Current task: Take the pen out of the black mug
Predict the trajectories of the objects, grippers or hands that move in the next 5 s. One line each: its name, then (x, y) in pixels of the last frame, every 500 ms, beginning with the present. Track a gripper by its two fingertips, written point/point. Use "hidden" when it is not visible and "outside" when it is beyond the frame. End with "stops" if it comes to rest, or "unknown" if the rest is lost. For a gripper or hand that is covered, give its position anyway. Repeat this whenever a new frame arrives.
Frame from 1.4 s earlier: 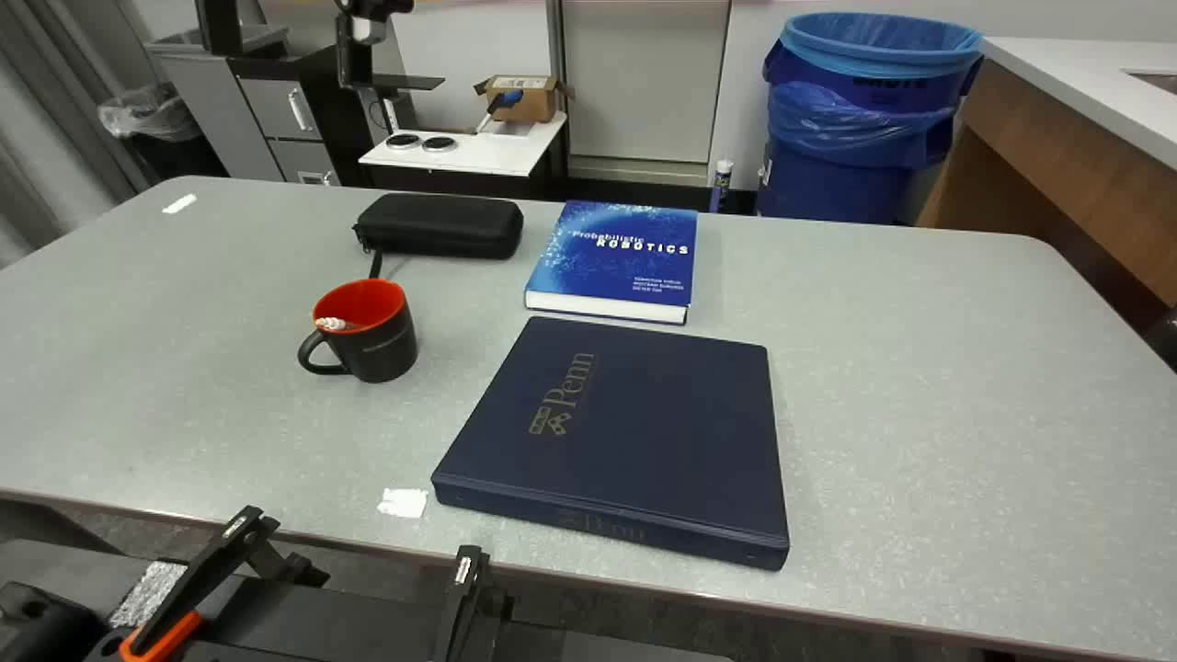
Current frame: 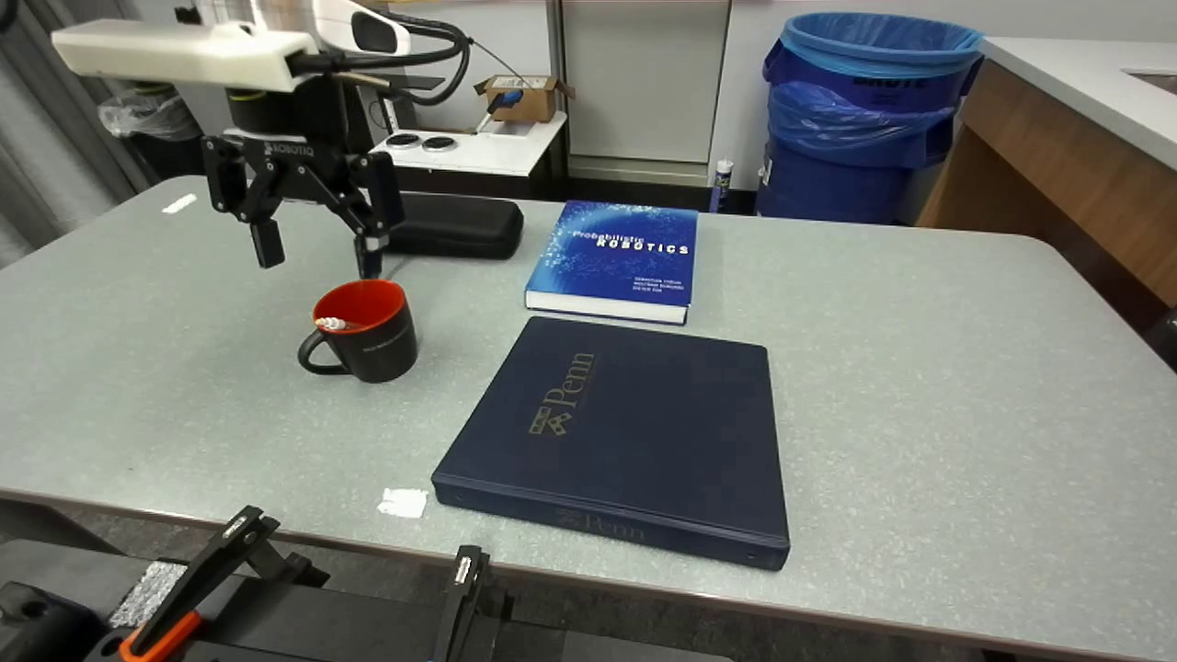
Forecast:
gray pen with white end: (353, 335) (353, 335) (353, 335) (353, 335) (351, 331) (334, 305) (274, 235) (257, 223) (289, 278) (294, 308) (296, 322)
gripper: (371, 276)/(278, 266) (372, 285)/(281, 275) (375, 325)/(286, 314) (364, 343)/(305, 334) (334, 340)/(323, 338) (313, 320)/(302, 319) (240, 251)/(226, 251) (237, 244)/(224, 244) (280, 308)/(270, 309) (291, 337)/(281, 338) (293, 338)/(245, 341)

